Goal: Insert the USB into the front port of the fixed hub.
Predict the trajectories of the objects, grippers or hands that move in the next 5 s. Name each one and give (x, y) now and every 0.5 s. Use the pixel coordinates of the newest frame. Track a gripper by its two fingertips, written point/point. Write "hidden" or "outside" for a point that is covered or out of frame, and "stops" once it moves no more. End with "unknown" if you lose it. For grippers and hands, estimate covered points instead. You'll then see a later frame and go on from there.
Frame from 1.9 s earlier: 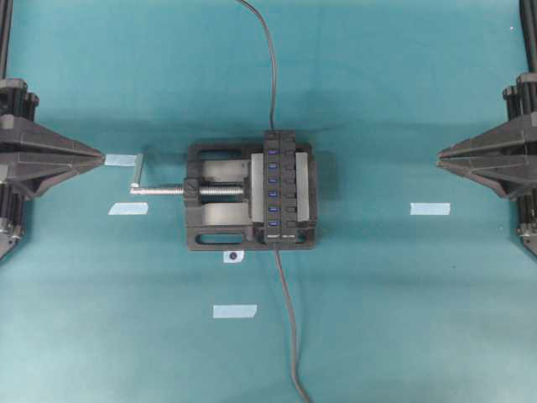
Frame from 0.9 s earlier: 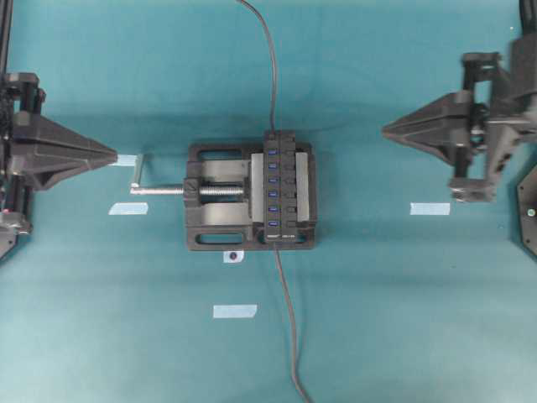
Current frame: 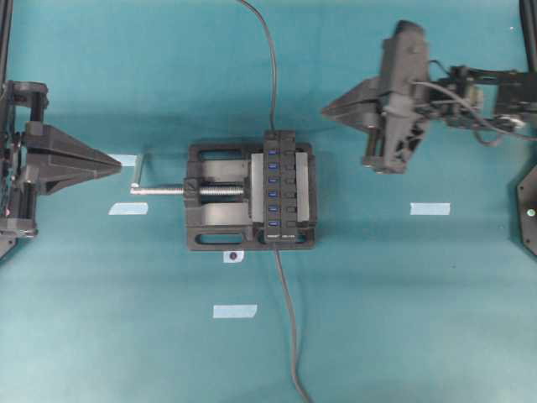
left gripper: (122, 165)/(122, 170) (122, 168)/(122, 172) (122, 171)/(122, 175) (122, 172)/(122, 176) (122, 172)/(122, 176) (120, 171)/(120, 175) (119, 171)/(119, 175) (116, 170)/(116, 174) (113, 169)/(113, 173) stops
right gripper: (321, 110)/(321, 113) (300, 121)/(300, 124) (287, 129)/(287, 133) (279, 133)/(279, 137) (274, 135)/(274, 139) (271, 137)/(271, 141) (268, 139)/(267, 144) (267, 136)/(266, 141) (267, 131)/(266, 136) (270, 128)/(270, 133) (273, 145)/(273, 151)

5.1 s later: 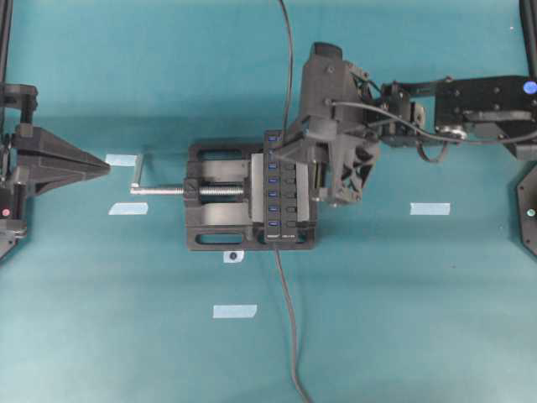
black USB plug: (279, 147) (277, 166) (276, 186) (275, 206) (274, 213) (274, 217) stops
right gripper: (274, 149)/(274, 154) (270, 168)/(270, 173) (270, 188)/(270, 193) (269, 207)/(269, 212) (270, 214)/(270, 219) (270, 218)/(270, 223) (268, 218)/(268, 224) stops

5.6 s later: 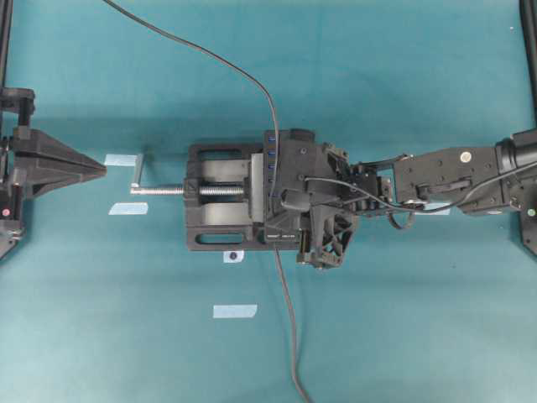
right gripper: (266, 220)/(266, 226) (267, 213)/(264, 228) (263, 187)/(255, 222) (264, 185)/(255, 227) (270, 196)/(262, 236) (272, 199)/(266, 241) (276, 202)/(272, 244) stops

